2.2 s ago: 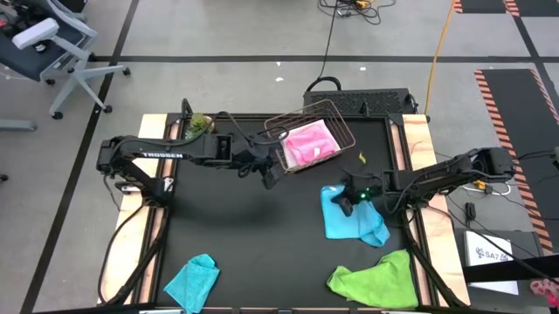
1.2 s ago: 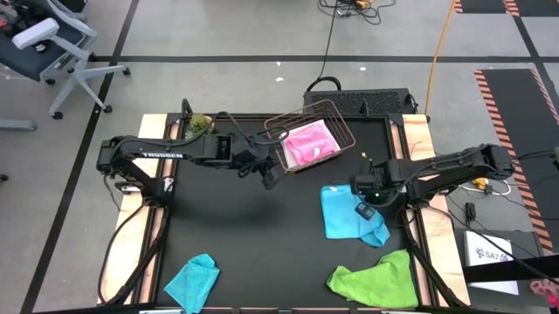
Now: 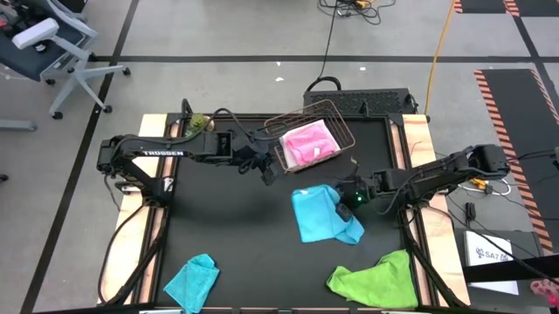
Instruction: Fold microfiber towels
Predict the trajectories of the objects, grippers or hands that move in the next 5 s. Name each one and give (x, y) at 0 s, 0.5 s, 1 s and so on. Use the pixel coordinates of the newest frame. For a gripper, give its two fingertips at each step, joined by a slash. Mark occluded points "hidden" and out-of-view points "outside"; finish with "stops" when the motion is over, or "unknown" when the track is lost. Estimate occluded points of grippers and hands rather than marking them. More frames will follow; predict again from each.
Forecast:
left gripper: (279, 173)/(273, 160) (279, 173)/(273, 160) (279, 174)/(273, 161) (279, 174)/(273, 161) (279, 174)/(273, 161) (282, 181)/(277, 169) (287, 187)/(283, 176) (291, 190)/(288, 181) (296, 194)/(293, 185) stops

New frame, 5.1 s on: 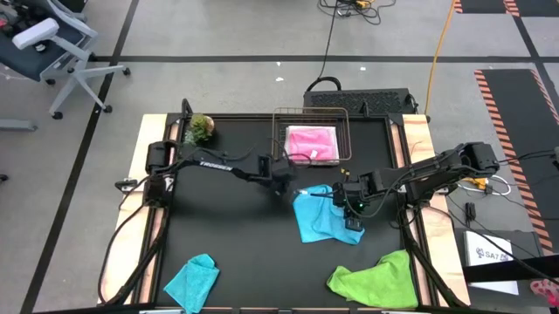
light blue microfiber towel: (325, 215) (325, 215) (325, 215) (325, 215) (325, 215) (325, 215) (325, 215) (325, 216) (326, 216) (321, 211) (297, 183)
left gripper: (293, 197)/(289, 187) (299, 197)/(291, 188) (299, 200)/(291, 192) (297, 199)/(292, 194) (295, 198)/(293, 195) (294, 198)/(292, 195) (294, 198)/(291, 195) (294, 198)/(291, 195) (294, 197)/(292, 195) (291, 191)/(289, 188) (272, 159)/(271, 156)
right gripper: (336, 207)/(334, 194) (335, 206)/(334, 194) (335, 206)/(334, 194) (335, 205)/(334, 193) (335, 205)/(334, 193) (335, 205)/(334, 193) (335, 205)/(334, 193) (335, 203)/(333, 194) (334, 201)/(333, 195) (331, 197)/(331, 194) (323, 184)/(323, 180)

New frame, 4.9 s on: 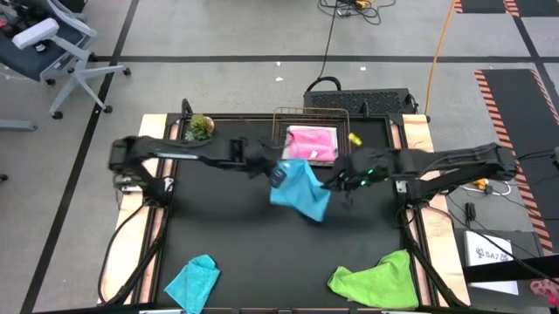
light blue microfiber towel: (300, 189) (286, 160) (286, 165) (285, 174) (288, 198) (289, 230) (285, 253) (283, 257) (284, 238) (289, 233) (290, 228)
left gripper: (279, 166)/(278, 162) (244, 133)/(242, 129) (242, 138)/(240, 135) (240, 148)/(239, 144) (242, 176)/(242, 172) (232, 209)/(232, 205) (230, 240)/(230, 236) (238, 238)/(237, 234) (243, 208)/(242, 204) (247, 199)/(246, 195) (249, 186)/(249, 183)
right gripper: (322, 188)/(322, 184) (327, 168)/(327, 165) (316, 168)/(316, 164) (311, 175)/(311, 172) (318, 201)/(318, 199) (337, 237)/(336, 234) (340, 261)/(338, 258) (331, 259)/(330, 255) (326, 223)/(326, 220) (329, 210)/(329, 206) (331, 198)/(331, 194)

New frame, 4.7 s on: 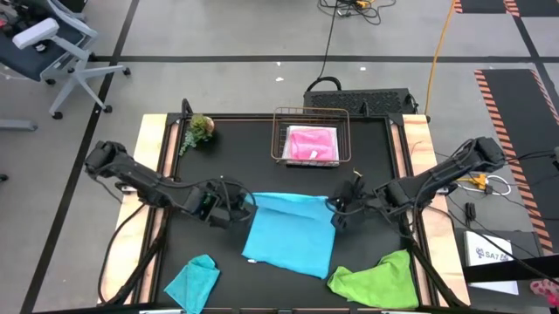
light blue microfiber towel: (291, 233) (290, 224) (290, 217) (290, 232) (291, 239) (292, 240) (293, 241) (293, 241) (293, 241) (293, 240) (287, 232)
left gripper: (249, 198)/(248, 194) (250, 179)/(249, 175) (254, 176)/(252, 173) (251, 210)/(249, 207) (250, 228)/(248, 223) (250, 235)/(248, 226) (250, 242)/(248, 229) (254, 231)/(250, 219) (256, 229)/(252, 222) (258, 226)/(255, 222) (253, 216)/(250, 213)
right gripper: (331, 208)/(331, 204) (330, 191)/(330, 188) (326, 185)/(326, 181) (331, 216)/(331, 213) (332, 235)/(332, 230) (332, 245)/(331, 238) (331, 256)/(329, 247) (324, 241)/(324, 233) (322, 237)/(322, 228) stops

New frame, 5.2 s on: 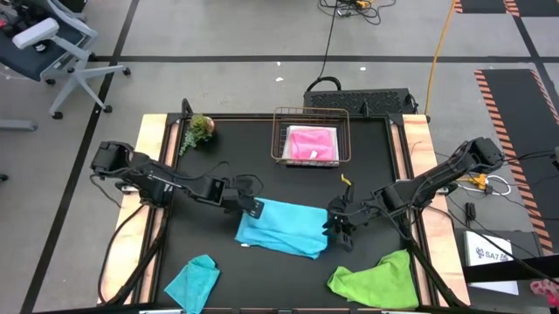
left gripper: (250, 211)/(247, 208) (249, 208)/(246, 204) (249, 208)/(246, 204) (249, 208)/(246, 204) (249, 208)/(246, 204) (250, 208)/(247, 204) (250, 208)/(248, 205) (249, 207)/(247, 204) (245, 201)/(242, 198) (249, 214)/(248, 204) (251, 230)/(252, 218)
right gripper: (322, 235)/(322, 227) (323, 233)/(323, 226) (327, 225)/(327, 219) (329, 218)/(329, 214) (326, 216)/(326, 212) (321, 214)/(321, 211) (321, 205)/(321, 202) (323, 201)/(323, 198) (323, 205)/(324, 201) (322, 215)/(326, 206) (328, 223)/(328, 211)

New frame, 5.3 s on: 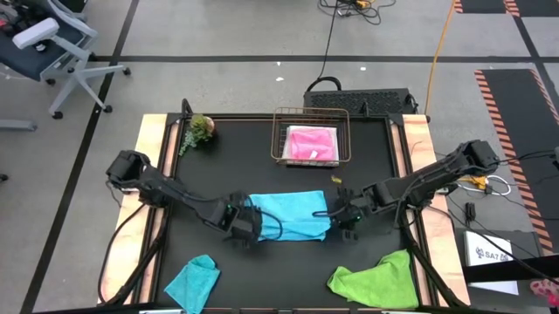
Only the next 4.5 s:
right gripper: (332, 228)/(329, 215) (330, 232)/(327, 218) (326, 237)/(322, 223) (322, 241)/(317, 227) (320, 241)/(316, 227) (320, 241)/(316, 227) (320, 242)/(315, 228) (319, 243)/(314, 229) (318, 241)/(315, 231) (318, 238)/(317, 235)

